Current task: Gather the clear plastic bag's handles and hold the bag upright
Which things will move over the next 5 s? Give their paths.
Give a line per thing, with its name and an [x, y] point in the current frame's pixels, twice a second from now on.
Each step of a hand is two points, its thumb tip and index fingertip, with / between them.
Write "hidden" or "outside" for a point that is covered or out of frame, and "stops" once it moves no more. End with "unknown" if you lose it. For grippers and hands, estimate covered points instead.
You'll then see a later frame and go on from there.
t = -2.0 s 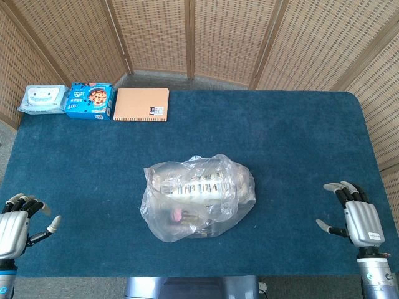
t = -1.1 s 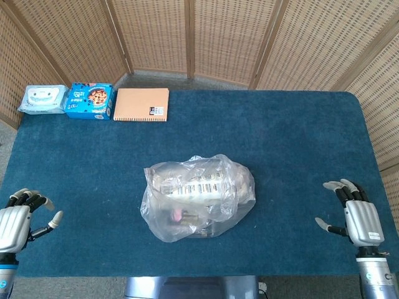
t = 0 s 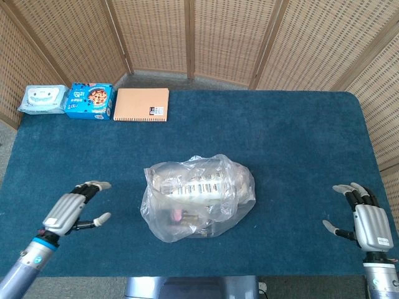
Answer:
left robot hand: [109, 214]/[110, 186] [150, 216]/[153, 185] [170, 205]/[180, 184] [176, 181]/[190, 171] [174, 161]/[196, 159] [158, 145]/[192, 150] [138, 139]/[177, 147] [132, 135]/[172, 147] [138, 138]/[179, 152] [140, 138]/[182, 153] [146, 135]/[187, 152]
right robot hand: [323, 221]/[334, 188] [332, 224]/[343, 190] [340, 227]/[353, 193] [344, 228]/[359, 194] [344, 227]/[359, 194] [345, 227]/[360, 193] [339, 224]/[352, 190] [327, 213]/[337, 178] [305, 194]/[311, 159] [277, 181]/[280, 147] [254, 178]/[255, 145]

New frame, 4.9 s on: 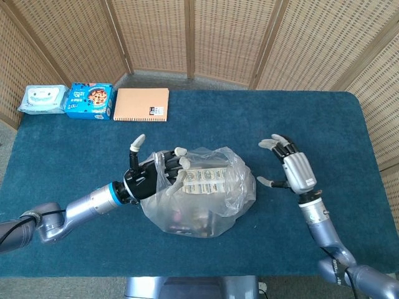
clear plastic bag with groceries: [199, 192] [199, 192] [200, 189] [201, 189] [205, 186] [208, 185] [209, 185] [208, 184] [207, 185] [205, 188] [204, 189]
left robot hand: [144, 135]/[185, 152] [153, 133]/[194, 150] [160, 133]/[201, 151] [155, 131]/[195, 149] [147, 130]/[188, 148] [148, 128]/[189, 146] [151, 127]/[191, 144] [158, 128]/[196, 143] [171, 135]/[207, 150] [181, 139]/[215, 152] [192, 143]/[222, 155]
right robot hand: [257, 178]/[259, 145] [240, 181]/[238, 146] [223, 177]/[224, 140] [238, 158]/[243, 126] [264, 138]/[282, 105] [274, 139]/[291, 106] [276, 141]/[291, 107] [272, 145]/[282, 108] [261, 143]/[270, 105] [247, 147]/[254, 107] [233, 147]/[240, 106]

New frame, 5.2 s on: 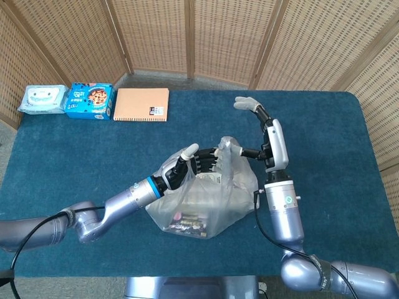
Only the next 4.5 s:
clear plastic bag with groceries: [203, 190] [203, 190] [203, 188] [203, 186] [202, 185] [200, 182] [198, 174] [201, 168] [206, 165] [203, 159]
left robot hand: [197, 145]/[224, 156] [203, 144]/[229, 159] [204, 146]/[233, 164] [204, 148]/[235, 167] [196, 141]/[225, 163] [184, 130]/[214, 153] [176, 119]/[206, 140] [182, 108]/[205, 131] [194, 97]/[200, 124] [201, 92]/[193, 121]
right robot hand: [228, 146]/[234, 106] [217, 145]/[223, 105] [218, 140]/[224, 101] [218, 135]/[225, 97] [221, 136]/[232, 97] [230, 142]/[242, 101] [250, 155]/[263, 113] [273, 170]/[287, 127] [285, 177]/[301, 134] [290, 178]/[306, 135]

